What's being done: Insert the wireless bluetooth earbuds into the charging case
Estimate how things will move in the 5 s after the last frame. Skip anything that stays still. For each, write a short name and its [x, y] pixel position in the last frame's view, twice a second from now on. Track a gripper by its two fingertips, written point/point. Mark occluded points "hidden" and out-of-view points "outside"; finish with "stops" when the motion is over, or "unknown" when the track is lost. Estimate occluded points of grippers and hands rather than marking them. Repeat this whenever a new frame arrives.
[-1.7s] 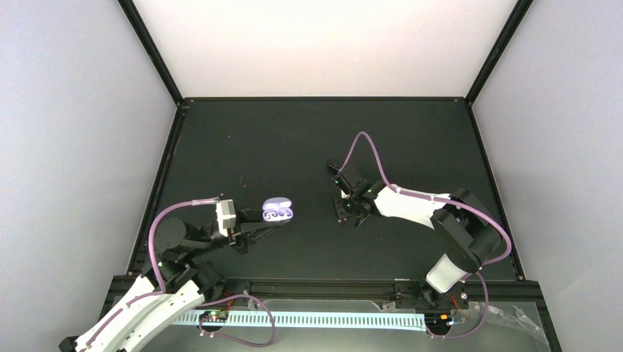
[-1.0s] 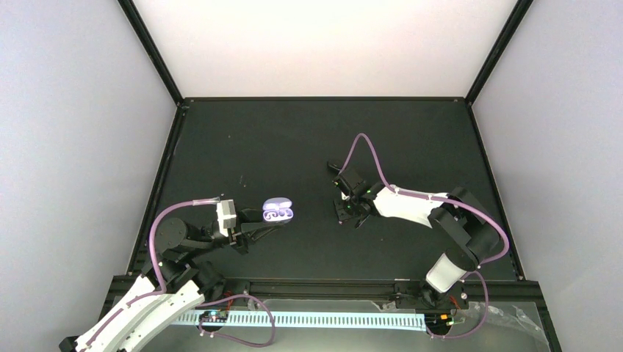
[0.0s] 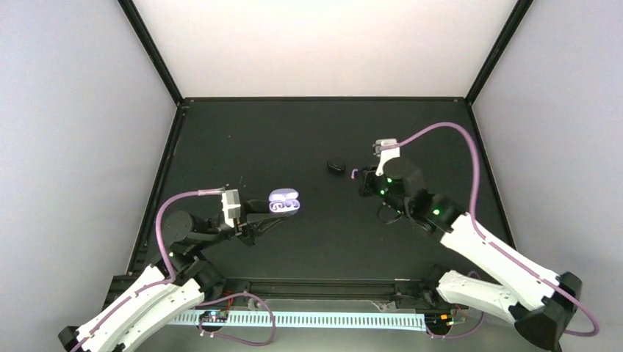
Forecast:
lavender charging case: [284, 201] [284, 188] [283, 175] [283, 166] stops
purple earbud: [355, 174] [333, 170] [311, 167] [295, 165] [291, 166] stops
left gripper: [281, 205]/[286, 217] [281, 193]/[287, 203] [281, 180]/[288, 190] [281, 172]/[289, 182] stops
right gripper: [356, 172]/[358, 177] [334, 170]/[336, 174] [311, 167]/[313, 172] [295, 166]/[297, 170] [290, 167]/[293, 171] [285, 168]/[288, 172] [283, 168]/[286, 172] [284, 169]/[287, 173] [285, 169]/[288, 173] [284, 167]/[289, 173] [292, 159]/[296, 173]

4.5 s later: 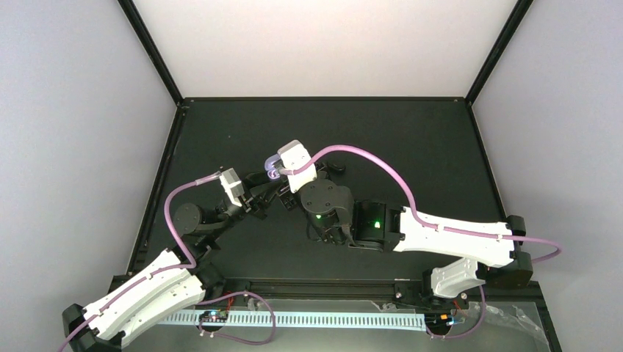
lavender charging case: [279, 166] [280, 166] [289, 174] [309, 197] [310, 204] [311, 208] [312, 205] [314, 200] stops
purple earbud: [286, 168] [288, 168] [298, 176] [318, 202] [319, 209] [320, 214] [322, 211] [324, 204] stops
left gripper: [278, 172]/[286, 182] [279, 172]/[287, 182] [287, 179]/[294, 189] [307, 198]/[309, 210] [307, 204]/[309, 218] [308, 208]/[309, 223] [309, 206]/[310, 220] [311, 201]/[313, 215] stops
right gripper: [284, 167]/[289, 173] [293, 159]/[297, 173] [315, 158]/[320, 171] [334, 181]/[333, 189] [332, 189]/[330, 199] [330, 195]/[327, 208] [330, 195]/[329, 205] [333, 191]/[333, 196] [329, 194]/[330, 199] stops

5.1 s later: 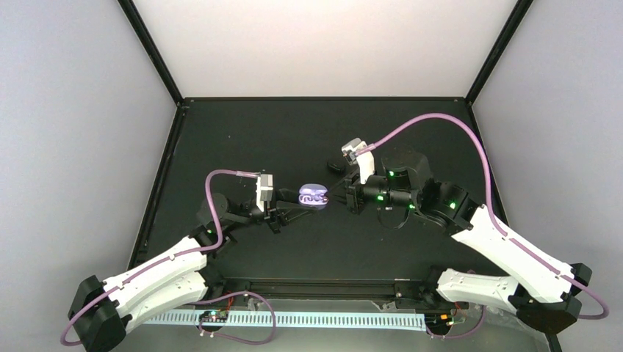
lavender charging case: [312, 196] [312, 189] [308, 172] [309, 168] [284, 172] [283, 175] stops
purple earbud: [323, 199] [329, 189] [334, 169] [329, 154] [356, 188] [346, 211] [343, 219] stops
left gripper: [310, 197]/[312, 211] [308, 191]/[312, 202] [306, 176]/[311, 187] [306, 173]/[312, 183] [283, 178]/[290, 188] [282, 181]/[289, 191] stops
right gripper: [325, 194]/[326, 199] [330, 184]/[332, 189] [336, 167]/[337, 172] [331, 153]/[331, 159] [356, 186]/[355, 191] [345, 208]/[347, 213] [341, 215]/[345, 218] [340, 218]/[345, 219] [337, 220]/[344, 221] [333, 221]/[342, 223] [328, 220]/[338, 222]

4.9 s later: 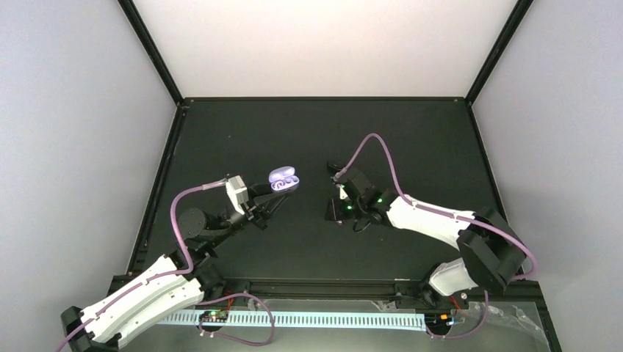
purple earbud: [341, 221] [341, 222] [343, 223] [350, 219] [351, 217] [353, 217] stops
right gripper: [326, 219]/[337, 222] [332, 222]/[340, 224] [338, 226]/[345, 226] [345, 219]/[353, 218] [343, 219]/[353, 218] [346, 220]/[356, 219] [347, 215]/[357, 214] [351, 216]/[361, 215] [351, 217]/[360, 215] stops

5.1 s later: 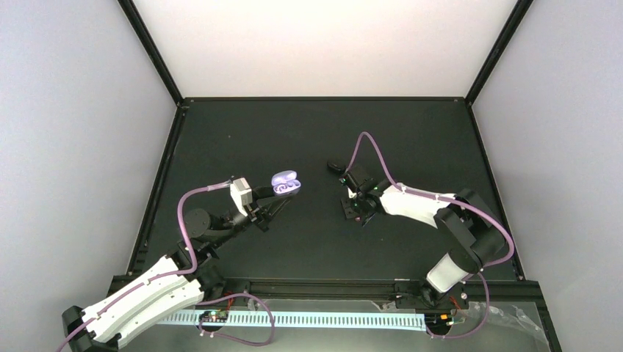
purple earbud: [357, 218] [357, 218] [360, 225] [363, 228] [362, 228] [360, 229] [360, 229] [356, 229] [349, 229] stops
right gripper: [348, 220]/[357, 219] [349, 220]/[359, 220] [350, 225]/[359, 224] [347, 221]/[356, 227] [354, 226]/[362, 230] [348, 223]/[357, 225] [347, 221]/[356, 225] [343, 227]/[352, 228] [334, 218]/[343, 219] [337, 216]/[346, 217] [341, 225]/[349, 224]

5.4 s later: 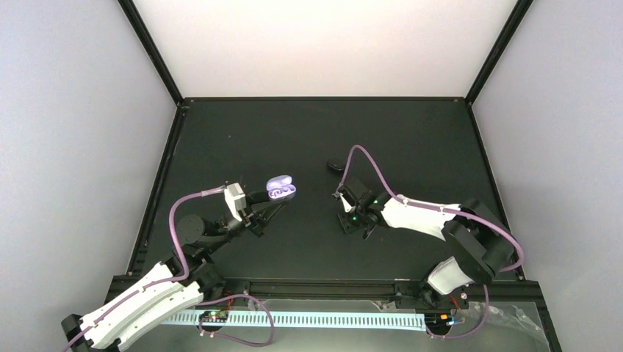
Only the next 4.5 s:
purple earbud: [349, 229] [345, 231] [341, 232] [340, 232] [341, 232] [341, 232] [341, 232] [340, 231] [334, 228] [331, 227]
right gripper: [345, 232]/[352, 229] [342, 231]/[348, 230] [340, 229]/[346, 230] [338, 230]/[345, 231] [338, 232]/[345, 232] [337, 233]/[344, 233] [336, 234]/[344, 234] [335, 234]/[342, 234] [330, 231]/[337, 229] [328, 230]/[334, 228]

